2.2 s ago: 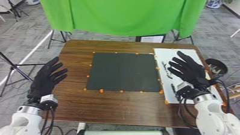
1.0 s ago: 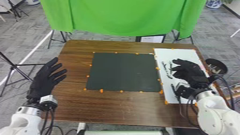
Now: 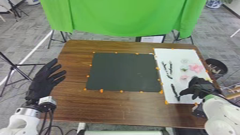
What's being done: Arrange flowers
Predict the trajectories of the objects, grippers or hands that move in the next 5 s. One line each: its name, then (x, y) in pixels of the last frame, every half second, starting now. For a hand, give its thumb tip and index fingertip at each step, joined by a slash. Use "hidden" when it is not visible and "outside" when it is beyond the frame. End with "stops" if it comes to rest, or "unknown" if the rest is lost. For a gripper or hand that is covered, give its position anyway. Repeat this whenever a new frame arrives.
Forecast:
straight dark green stem: (175, 92) (175, 92) (175, 92) (175, 92) (173, 92) (174, 87) (167, 74) (153, 65) hidden hidden hidden
left hand: (57, 59)/(61, 66) (57, 59)/(61, 66) (58, 60)/(62, 66) (58, 60)/(63, 66) (57, 60)/(62, 66) (56, 59)/(60, 66) (49, 60)/(53, 66) (42, 61)/(46, 69) (47, 63)/(51, 70) (54, 60)/(57, 67) (58, 59)/(61, 66)
right hand: (180, 94)/(189, 83) (172, 96)/(185, 88) (171, 98)/(182, 89) (172, 99)/(177, 92) (171, 99)/(174, 93) (172, 91)/(174, 87) (165, 76)/(167, 72) (135, 69)/(137, 65) (109, 75)/(111, 70) (103, 82)/(105, 77) (102, 83)/(104, 79)

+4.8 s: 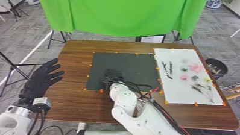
branching leafy green sprig: (203, 92) (203, 92) (203, 92) (203, 92) (203, 92) (203, 92) (203, 91) (202, 89) (204, 84) (194, 66) (151, 66)
left hand: (57, 59)/(60, 66) (60, 59)/(63, 66) (60, 59)/(62, 66) (54, 63)/(57, 70) (50, 67)/(54, 73) (50, 68)/(53, 74) (49, 69)/(53, 75) (49, 69)/(53, 75) (49, 69)/(53, 76) (50, 70)/(54, 76) (53, 70)/(57, 77)
right hand: (102, 82)/(104, 78) (101, 84)/(103, 80) (100, 84)/(103, 79) (103, 81)/(111, 71) (132, 70)/(146, 58) (172, 83)/(186, 72) (204, 94)/(216, 84) (202, 94)/(210, 86) (203, 90)/(205, 85) (191, 70)/(193, 66) (149, 70)/(151, 65)

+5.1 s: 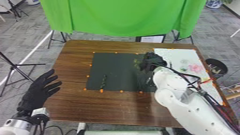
branching leafy green sprig: (143, 66) (127, 78) (123, 79) (122, 79) stops
forked dark green stem: (168, 70) (168, 70) (168, 70) (168, 70) (168, 70) (168, 70) (168, 70) (168, 70) (168, 70) (168, 69) (164, 66)
left hand: (54, 70)/(57, 77) (56, 70)/(59, 77) (58, 69)/(61, 76) (58, 69)/(61, 76) (58, 70)/(61, 76) (57, 71)/(59, 77) stops
right hand: (141, 69)/(143, 65) (124, 81)/(126, 76) (120, 82)/(122, 77) (117, 82)/(122, 76) (114, 83)/(122, 75) (123, 70)/(133, 60) (160, 60)/(171, 51) (162, 69)/(171, 61) (164, 71)/(170, 63) (163, 72)/(166, 67) (158, 69)/(161, 64)

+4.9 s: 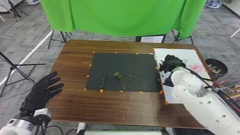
forked dark green stem: (166, 67) (157, 62) (142, 80) stops
small pink flower: hidden hidden (184, 78) (184, 78) (184, 78) hidden (184, 78) (184, 78) hidden hidden (113, 60)
left hand: (56, 72)/(60, 79) (56, 72)/(60, 79) (57, 72)/(60, 78) (58, 72)/(61, 78) (58, 72)/(61, 78) (58, 72)/(61, 79) (57, 73)/(60, 79) (56, 73)/(59, 80) (55, 72)/(58, 78) (50, 66)/(53, 73) (49, 60)/(52, 66)
right hand: (160, 70)/(163, 66) (150, 62)/(156, 58) (140, 84)/(141, 80) (140, 85)/(143, 79) (143, 81)/(148, 75) (149, 73)/(159, 66) (186, 68)/(193, 58) (184, 81)/(188, 71) (177, 80)/(180, 73) (164, 68)/(166, 63) (113, 64)/(112, 57)

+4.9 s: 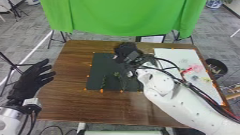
small pink flower: (116, 57) (98, 72) hidden (95, 81) hidden (96, 82) stops
left hand: (48, 60)/(51, 67) (51, 58)/(55, 65) (54, 58)/(57, 65) (57, 59)/(59, 65) (58, 60)/(61, 66) (56, 62)/(59, 69) (54, 67)/(57, 74) (53, 68)/(56, 75) stops
right hand: (116, 61)/(116, 55) (98, 75)/(96, 68) (92, 81)/(90, 75) (94, 83)/(91, 76) (95, 84)/(93, 76) (93, 82)/(94, 71) (128, 64)/(132, 48) (153, 66)/(157, 52) (172, 73)/(177, 62) (192, 81)/(196, 73) (187, 77)/(188, 71)

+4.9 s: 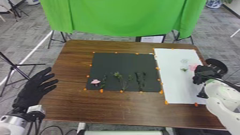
small blue-grey flower: hidden hidden (108, 54) hidden hidden hidden hidden hidden (108, 69) stops
left hand: (51, 68)/(54, 75) (53, 68)/(56, 75) (56, 67)/(59, 73) (58, 66)/(61, 72) (60, 65)/(63, 72) (60, 65)/(63, 72) (60, 66)/(63, 72) (61, 66)/(63, 72) (61, 66)/(63, 72) (59, 67)/(62, 73) (57, 69)/(60, 75)
right hand: (194, 82)/(195, 76) (159, 59)/(159, 53) (109, 56)/(107, 51) (108, 63)/(105, 58) (107, 69)/(104, 64) (107, 70)/(104, 65) (107, 70)/(105, 64) (107, 69)/(104, 63) (106, 69)/(103, 62) (128, 64)/(130, 55) (150, 59)/(157, 48)

